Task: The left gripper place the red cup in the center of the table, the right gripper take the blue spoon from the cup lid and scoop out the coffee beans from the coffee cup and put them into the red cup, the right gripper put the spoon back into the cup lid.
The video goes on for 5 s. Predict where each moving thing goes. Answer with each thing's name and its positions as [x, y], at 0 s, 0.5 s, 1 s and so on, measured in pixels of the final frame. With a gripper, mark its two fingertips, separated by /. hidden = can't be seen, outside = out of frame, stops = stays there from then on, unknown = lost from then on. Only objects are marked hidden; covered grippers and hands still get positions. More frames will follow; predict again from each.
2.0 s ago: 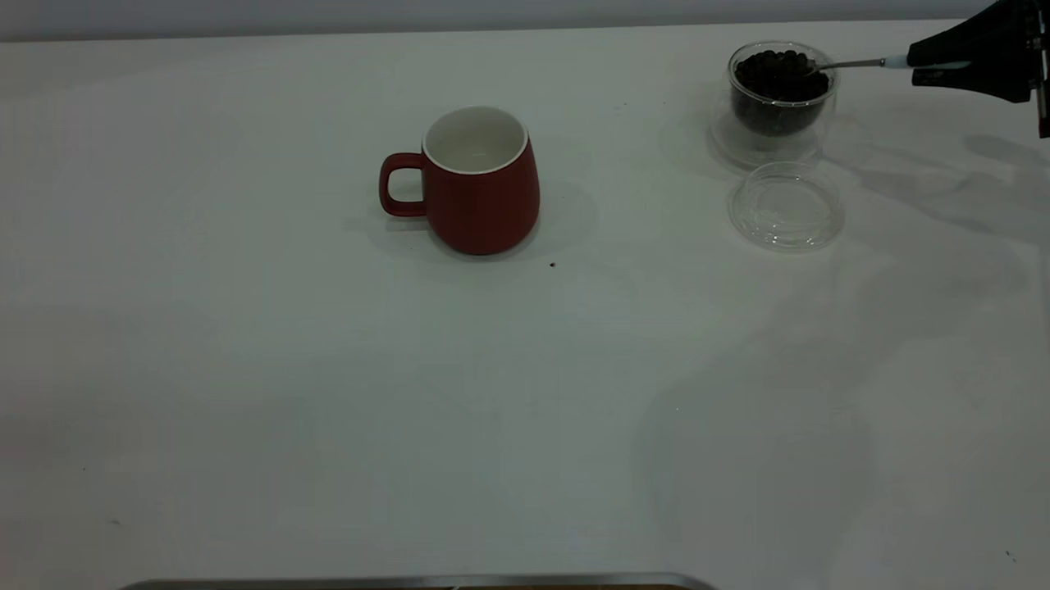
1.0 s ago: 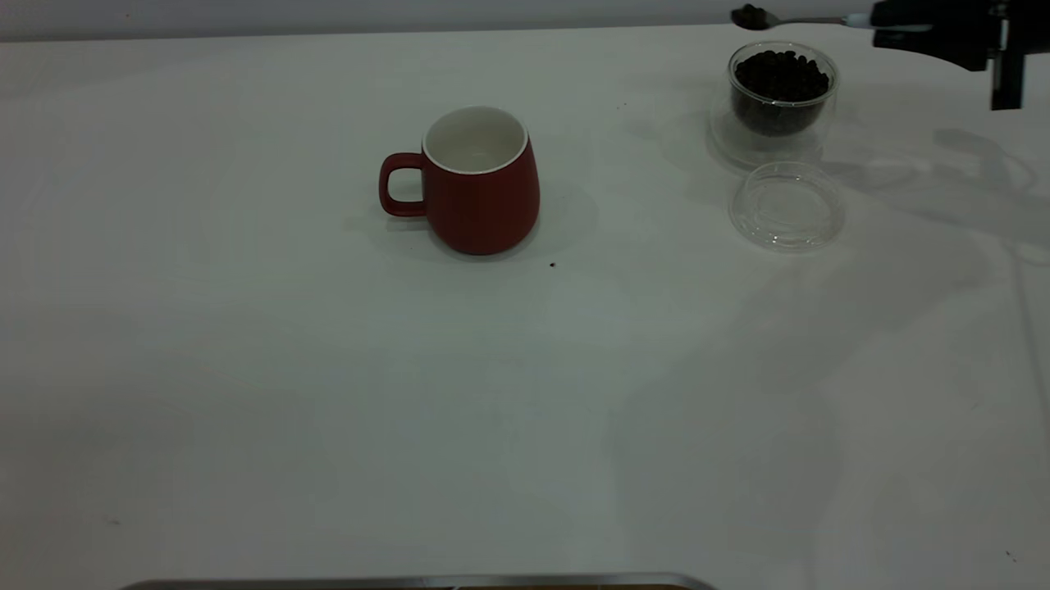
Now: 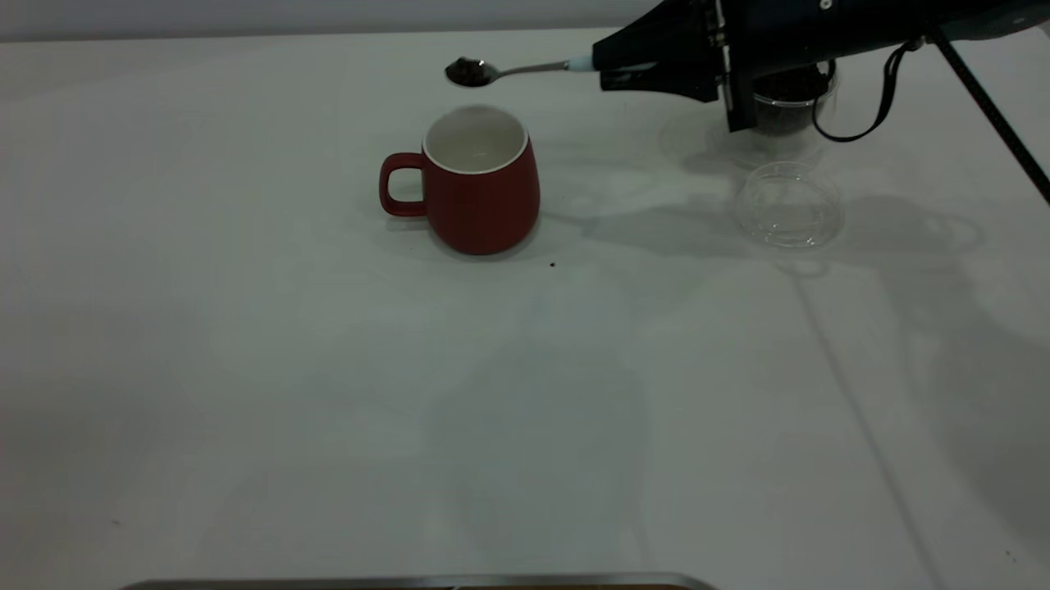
blue-handled spoon: [550, 67] [540, 109] [547, 83] [559, 61] [667, 108] [776, 156] [840, 193] [848, 197] [850, 206] [820, 214] [804, 208]
clear cup lid: [787, 206] [787, 206] [787, 206] [787, 206] [787, 206] [787, 206] [787, 206] [784, 207] [779, 208] [771, 210] [761, 208]
robot's right gripper: [596, 58]/[600, 70] [589, 99]/[593, 106] [606, 113]/[612, 116] [609, 36]/[615, 40] outside [875, 149]/[881, 161] [878, 199]/[881, 211] [885, 216]/[888, 229] [885, 215]/[888, 227] [855, 229]/[857, 240] [837, 218]/[840, 229]

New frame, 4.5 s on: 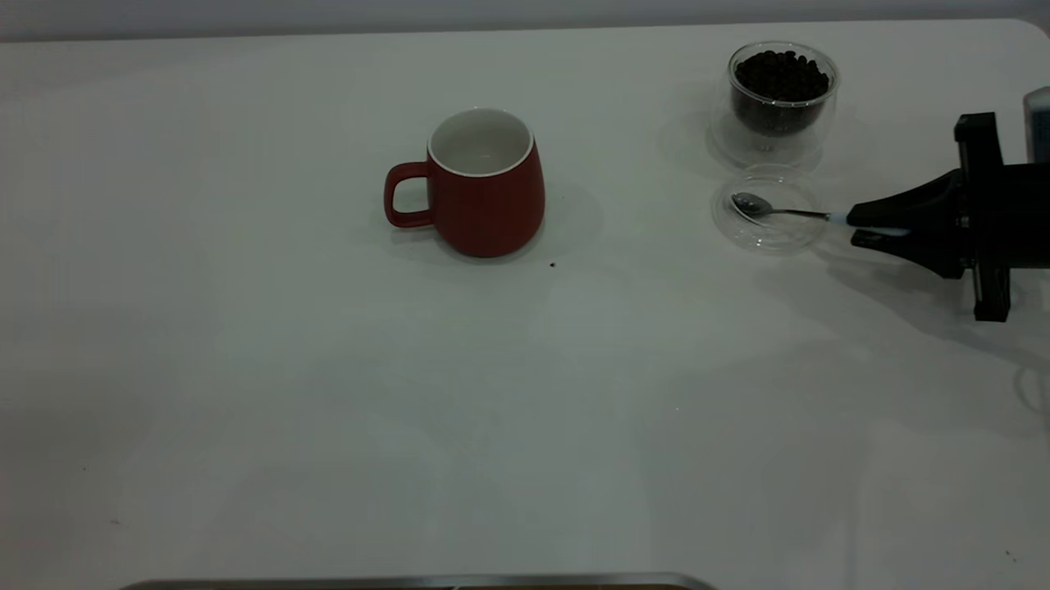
robot's right gripper: [854, 229]/[856, 240] [837, 218]/[840, 229] [834, 223]/[837, 234] [833, 220]/[841, 249] [831, 211]/[842, 255] [821, 205]/[834, 259] [820, 203]/[835, 264] [840, 213]/[857, 272] [873, 188]/[891, 245] outside outside

